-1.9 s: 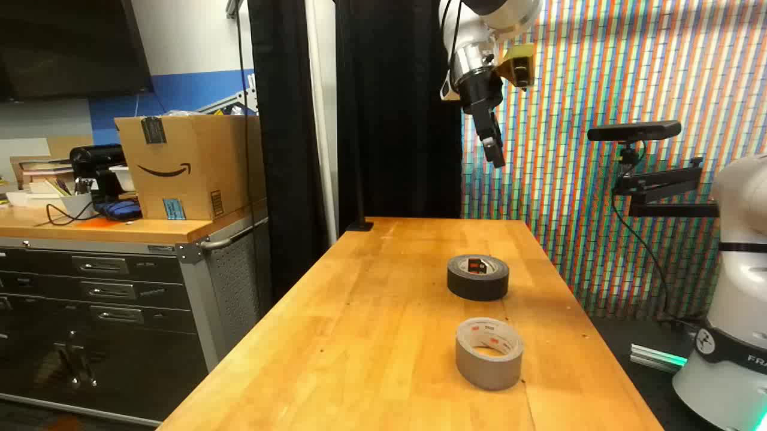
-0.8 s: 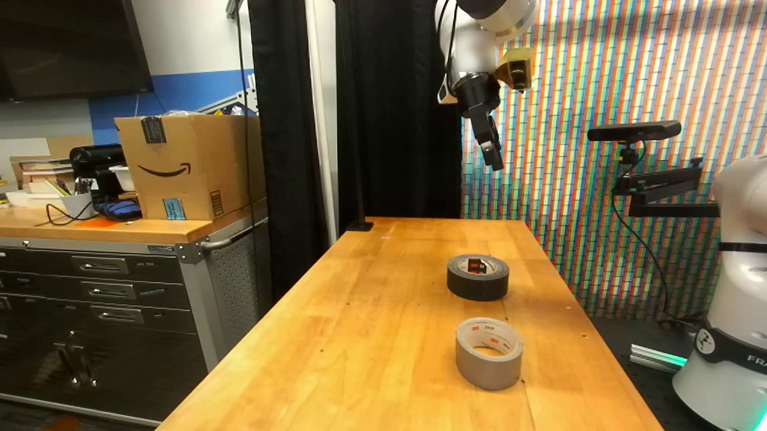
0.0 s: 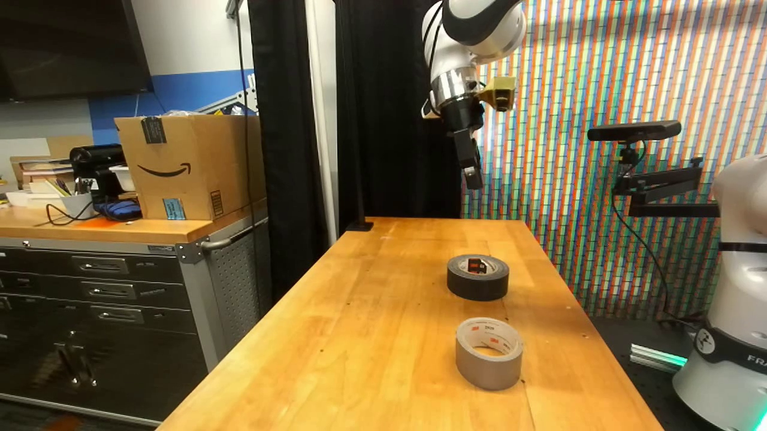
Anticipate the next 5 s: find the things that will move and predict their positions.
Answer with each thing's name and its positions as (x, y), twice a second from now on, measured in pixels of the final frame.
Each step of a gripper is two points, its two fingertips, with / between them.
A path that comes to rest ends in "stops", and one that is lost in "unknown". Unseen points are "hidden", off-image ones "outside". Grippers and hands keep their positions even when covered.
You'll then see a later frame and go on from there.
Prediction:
gripper: (479, 189)/(475, 189) (489, 211)/(487, 214) (485, 222)/(484, 227) (475, 229)/(475, 236) (482, 243)/(482, 253) (482, 252)/(483, 263) (481, 261)/(482, 274) (478, 267)/(479, 281) (479, 277)/(479, 286) (478, 280)/(479, 285) (475, 274)/(475, 279)

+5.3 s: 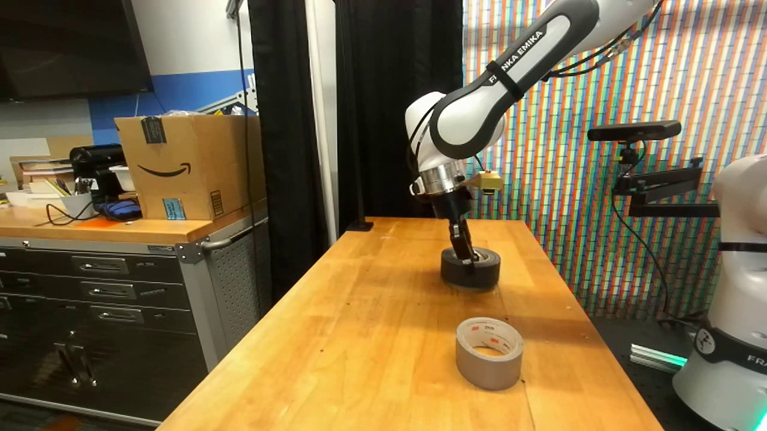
black tape roll: (470, 267) (461, 261) (434, 254) (416, 256) (404, 264) (400, 269) stops
gripper: (471, 268)/(471, 273) (462, 262)/(462, 268) (433, 252)/(433, 258) (421, 256)/(421, 262) (405, 266)/(405, 272) (402, 270)/(402, 277) (400, 272)/(400, 279) (397, 262)/(397, 275) stops

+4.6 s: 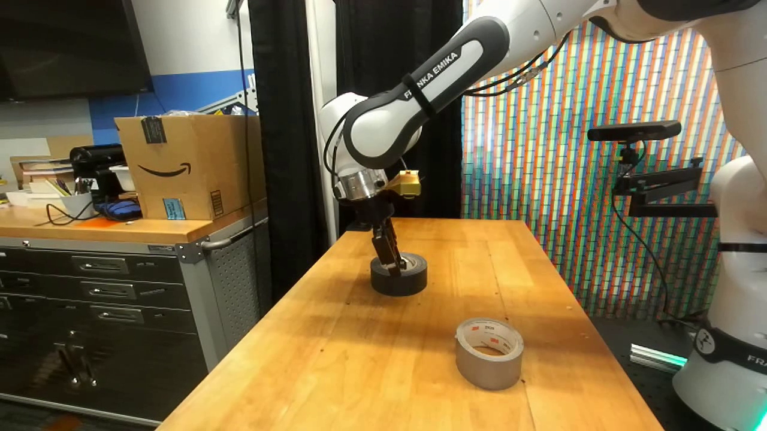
gripper: (397, 262)/(397, 275) (399, 261)/(399, 279) (411, 270)/(413, 290) (408, 271)/(410, 292) (395, 254)/(396, 274) (408, 248)/(410, 267) (422, 261)/(425, 283) (423, 261)/(426, 284) (431, 255)/(435, 279) (446, 259)/(452, 285) (451, 259)/(459, 287)

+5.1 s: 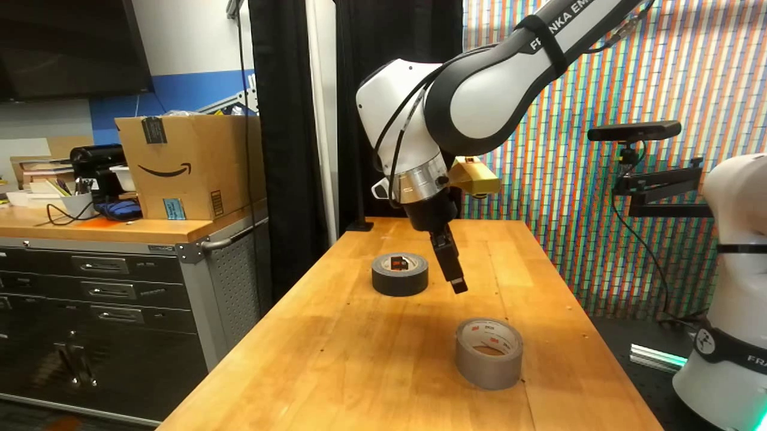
gripper: (452, 261)/(461, 289) (454, 264)/(465, 294) (453, 259)/(467, 289) (451, 258)/(471, 288) (458, 273)/(477, 303) (464, 291)/(479, 319) (461, 297)/(480, 323) (486, 291)/(517, 311) (512, 284)/(550, 301) (512, 290)/(550, 308) (495, 295)/(526, 314)

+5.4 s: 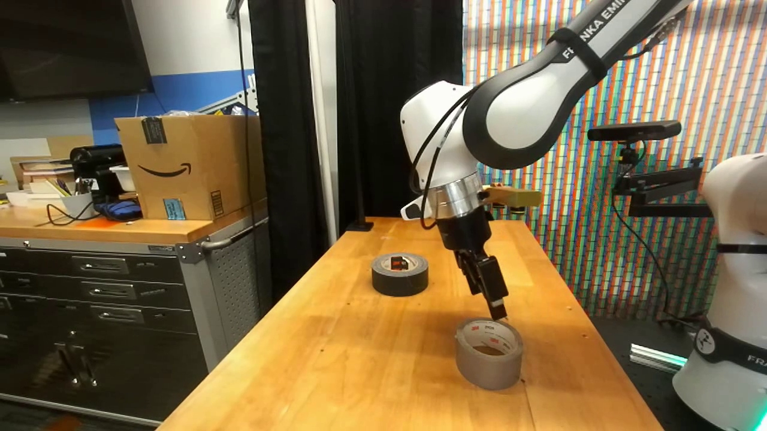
gray tape roll: (489, 353) (489, 353) (489, 353) (489, 353) (482, 341) (482, 341) (481, 336) (483, 331) (464, 315) (445, 297) (441, 282)
gripper: (478, 293)/(499, 316) (473, 293)/(487, 318) (473, 299)/(486, 326) (478, 313)/(488, 338) (481, 324)/(485, 335) (480, 317)/(487, 338) (481, 321)/(485, 333) (481, 322)/(483, 326) (461, 308)/(462, 312) (445, 292)/(445, 296) (441, 277)/(442, 281)

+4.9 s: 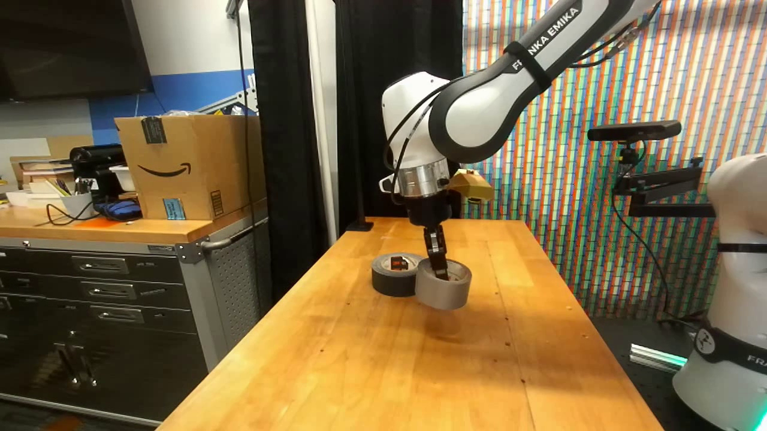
gray tape roll: (442, 284) (431, 274) (421, 265) (420, 255) (409, 233) (399, 211) (381, 210) (392, 220) (414, 234) (426, 244) (422, 245)
gripper: (442, 279)/(443, 282) (430, 268)/(430, 272) (418, 260)/(418, 263) (421, 249)/(422, 252) (418, 211)/(419, 214) (403, 209)/(403, 211) (388, 212)/(387, 215) (403, 221)/(403, 223) (432, 238)/(432, 240) (430, 246)/(430, 248) (426, 245)/(426, 247)

